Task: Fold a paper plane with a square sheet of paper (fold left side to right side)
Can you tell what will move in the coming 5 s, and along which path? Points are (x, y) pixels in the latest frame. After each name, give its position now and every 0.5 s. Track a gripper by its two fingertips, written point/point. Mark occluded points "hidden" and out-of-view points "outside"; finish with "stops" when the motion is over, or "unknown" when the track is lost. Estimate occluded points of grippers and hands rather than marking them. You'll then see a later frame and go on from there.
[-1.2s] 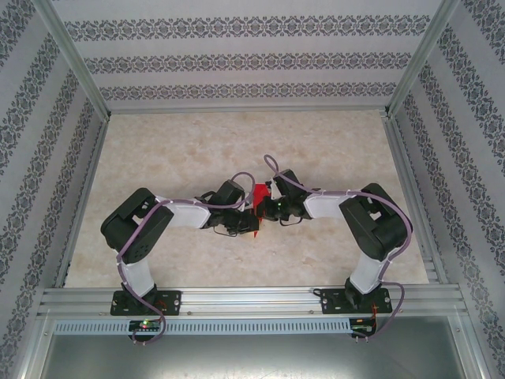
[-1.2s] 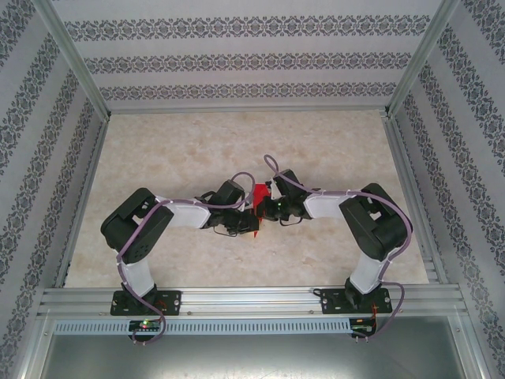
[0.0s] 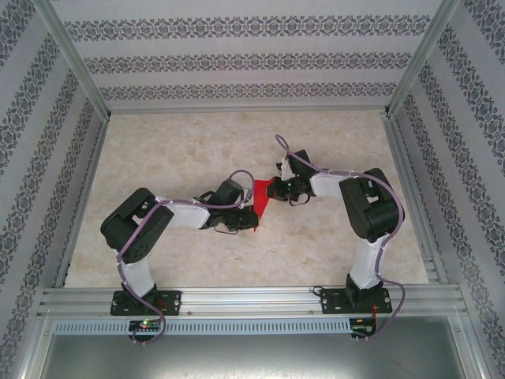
red paper plane: (262, 198) (260, 201) (257, 203) (255, 205) (253, 205) (252, 204) (265, 211) (274, 216) (274, 216) (272, 218) (271, 203)
robot's left gripper: (258, 225)/(258, 225) (255, 227)/(260, 226) (228, 196)/(243, 194) (197, 201)/(217, 196) (197, 201)/(217, 196) (194, 198)/(215, 193) (190, 197)/(213, 191) (192, 197)/(217, 192) (195, 196)/(221, 190) stops
robot's right gripper: (268, 195)/(268, 195) (283, 178)/(284, 178) (263, 189)/(279, 190) (255, 204)/(270, 203) (271, 206)/(276, 205) (263, 199)/(263, 199) (285, 218)/(286, 218) (283, 214)/(296, 215) (268, 230)/(283, 229) (268, 231)/(278, 230) (272, 226)/(273, 226)

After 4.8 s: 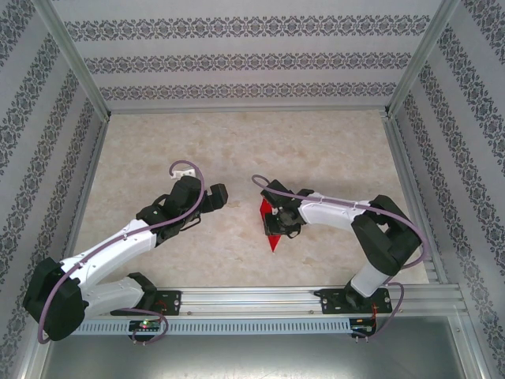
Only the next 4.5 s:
red paper plane: (271, 219) (271, 172) (276, 170) stops
robot's left gripper: (195, 196)/(221, 190) (195, 193)/(222, 190) (196, 196)/(223, 194) (196, 196)/(224, 194) (180, 186)/(207, 178) (149, 175)/(179, 168) (142, 188)/(171, 187) (148, 181)/(176, 182) (149, 177)/(176, 177) (149, 177)/(176, 177)
robot's right gripper: (270, 231)/(276, 231) (273, 188)/(273, 188) (278, 181)/(278, 181) (276, 185)/(282, 185) (282, 175)/(294, 173) (325, 166)/(355, 168) (340, 185)/(368, 191) (332, 171)/(358, 173) (326, 173)/(352, 174) (326, 173)/(353, 173)

